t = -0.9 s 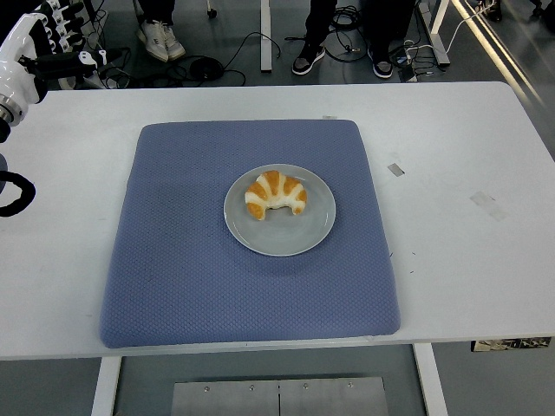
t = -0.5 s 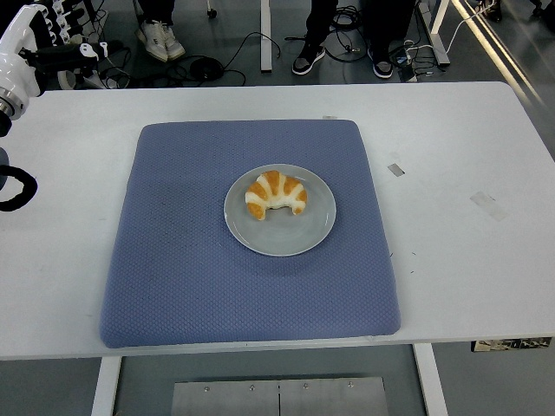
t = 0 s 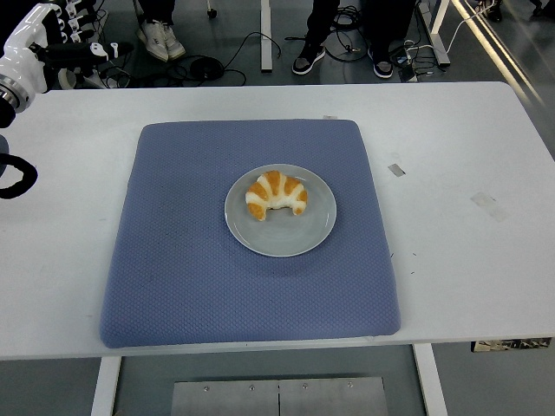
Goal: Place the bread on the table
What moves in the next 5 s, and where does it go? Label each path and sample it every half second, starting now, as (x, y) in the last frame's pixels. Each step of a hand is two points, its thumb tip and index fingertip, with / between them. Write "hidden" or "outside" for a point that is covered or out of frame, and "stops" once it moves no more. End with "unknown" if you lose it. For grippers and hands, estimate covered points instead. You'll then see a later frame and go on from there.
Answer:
white and black robot hand: (133, 47)/(94, 0) (187, 62)/(151, 2) (243, 112)/(230, 43) (275, 149)/(278, 89) (281, 178)/(292, 126) (279, 203)/(293, 150) (275, 211)/(292, 159) (281, 208)/(300, 156) (281, 211)/(300, 166) (278, 209)/(295, 175) (272, 203)/(287, 176)

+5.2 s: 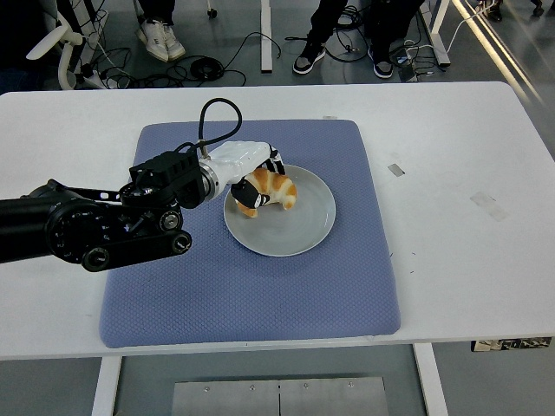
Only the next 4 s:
striped croissant bread: (265, 191) (261, 181) (227, 168) (178, 166) (166, 177) stops
white and black robot hand: (269, 199)/(284, 173) (266, 182)/(279, 163) (233, 168)/(244, 148) (184, 165)/(194, 146) (171, 176)/(181, 153) (175, 159)/(175, 118) (179, 131)/(162, 67) (127, 61)/(87, 7) (104, 63)/(63, 7)

